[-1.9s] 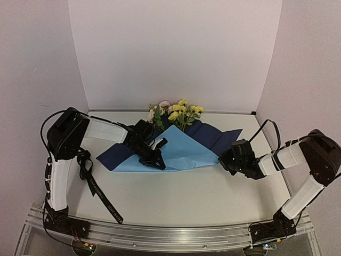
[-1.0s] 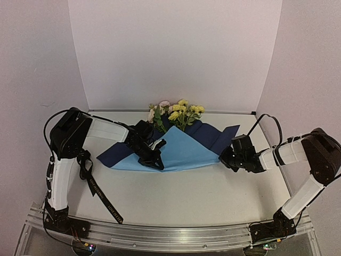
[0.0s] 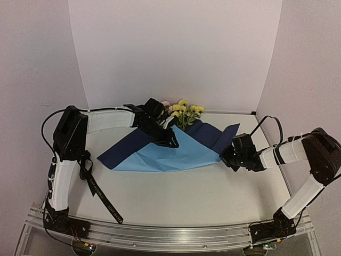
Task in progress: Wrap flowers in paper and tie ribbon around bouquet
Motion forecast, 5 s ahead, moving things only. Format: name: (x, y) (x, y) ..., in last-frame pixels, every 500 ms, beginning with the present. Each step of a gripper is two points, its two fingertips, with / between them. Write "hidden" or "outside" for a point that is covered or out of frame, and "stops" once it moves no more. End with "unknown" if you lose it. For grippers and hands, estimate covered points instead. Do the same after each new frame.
blue wrapping paper: (169, 147) (169, 147) (168, 146) (163, 145) (157, 144) (156, 145) (155, 145) (153, 145) stops
left gripper: (176, 148)/(179, 146) (191, 162)/(193, 160) (191, 165)/(193, 163) (190, 165)/(192, 162) (184, 159)/(187, 157) (170, 151)/(173, 149) (155, 156)/(158, 154) (153, 164)/(156, 162) (154, 163)/(157, 160) (155, 158)/(158, 156) (158, 137)/(165, 133)
right gripper: (219, 156)/(221, 159) (217, 155)/(219, 158) (215, 154)/(217, 156) (204, 149)/(206, 151) (191, 143)/(192, 146) (188, 142)/(190, 145) (184, 140)/(185, 143) (176, 142)/(178, 145) (168, 148)/(170, 151) (160, 154)/(163, 156) (160, 154)/(163, 156)

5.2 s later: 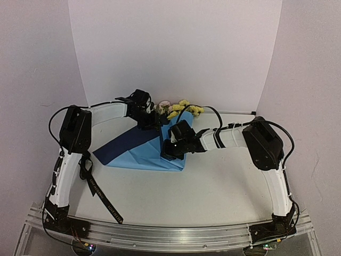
left gripper: (160, 127)/(168, 122) (159, 131)/(166, 127) (159, 135)/(163, 132) (158, 139)/(161, 137) (157, 140)/(160, 138) (157, 141)/(159, 138) (157, 133)/(160, 131) (158, 128)/(161, 126) (157, 144)/(160, 142) (156, 156)/(159, 154) (156, 157)/(158, 155)
right gripper: (160, 155)/(163, 157) (159, 154)/(162, 157) (158, 154)/(161, 157) (159, 155)/(162, 158) (166, 159)/(169, 162) (173, 163)/(176, 166) (175, 165)/(178, 167) (176, 166)/(178, 168) (176, 166)/(178, 168) (175, 166)/(178, 168) (177, 163)/(179, 166)

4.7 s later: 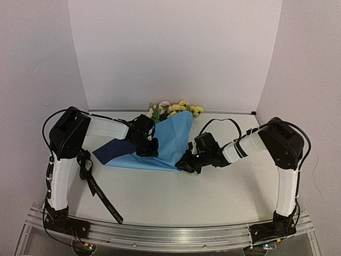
left gripper: (156, 157)/(158, 155) (156, 157)/(158, 155) (156, 157)/(159, 155) (163, 155)/(166, 152) (166, 160)/(168, 158) (163, 164)/(166, 162) (161, 164)/(164, 162) (157, 157)/(160, 154) (158, 147)/(165, 142) (161, 150)/(165, 147) (160, 150)/(163, 148)
right gripper: (175, 165)/(177, 167) (178, 162)/(181, 164) (180, 167)/(182, 169) (181, 167)/(183, 169) (181, 167)/(183, 170) (179, 159)/(181, 162) (175, 149)/(179, 153) (175, 161)/(179, 163) stops

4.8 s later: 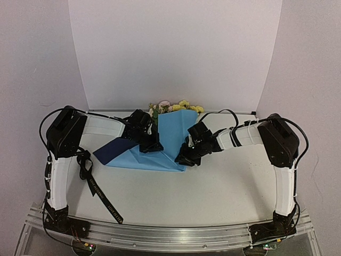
left gripper: (161, 151)/(164, 149) (159, 150)/(163, 147) (158, 148)/(162, 146) (158, 150)/(161, 147) (160, 155)/(163, 153) (161, 160)/(164, 158) stops
right gripper: (174, 161)/(179, 164) (175, 162)/(180, 165) (176, 164)/(180, 167) (176, 165)/(181, 168) (176, 165)/(181, 168) (177, 165)/(181, 168) (179, 158)/(184, 161) (180, 152)/(184, 156) (181, 136)/(185, 140) (181, 132)/(184, 136) (180, 131)/(183, 136)

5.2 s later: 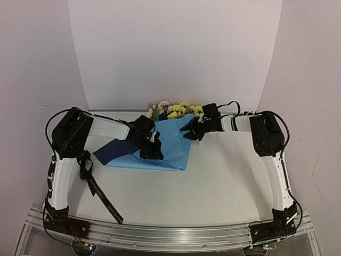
blue wrapping paper: (151, 146) (152, 146) (152, 146) (152, 146) (152, 146) (152, 146) (151, 146) (150, 150) (150, 157) stops
yellow and pink flower bunch: (175, 119) (175, 119) (175, 119) (175, 119) (175, 119) (175, 119) (175, 119) (174, 123) (175, 128) stops
left gripper: (161, 159)/(164, 158) (161, 159)/(164, 158) (161, 159)/(164, 158) (161, 159)/(164, 158) (161, 159)/(164, 158) (161, 159)/(164, 158) (161, 160)/(164, 158) (159, 165)/(161, 163) (157, 172)/(159, 170) stops
right gripper: (180, 130)/(183, 136) (184, 132)/(187, 137) (188, 134)/(191, 138) (193, 138)/(199, 144) (185, 157)/(191, 162) (182, 165)/(186, 168) (183, 167)/(186, 169) (182, 173)/(184, 175) (180, 178)/(183, 180) (182, 170)/(185, 172) (184, 167)/(187, 169)

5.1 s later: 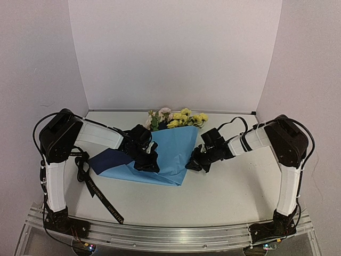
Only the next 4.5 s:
left gripper: (157, 172)/(159, 170) (157, 172)/(159, 170) (157, 172)/(159, 170) (157, 172)/(159, 170) (157, 172)/(159, 170) (157, 172)/(159, 170) (156, 172)/(158, 170) (153, 170)/(156, 168) (147, 167)/(150, 164) (136, 174)/(141, 170)
right gripper: (185, 167)/(187, 169) (186, 159)/(188, 160) (189, 149)/(191, 151) (192, 143)/(194, 145) (197, 127)/(199, 130) (202, 112)/(204, 116) (181, 135)/(184, 138) (164, 157)/(167, 160) (156, 171)/(159, 173) (155, 170)/(158, 172)

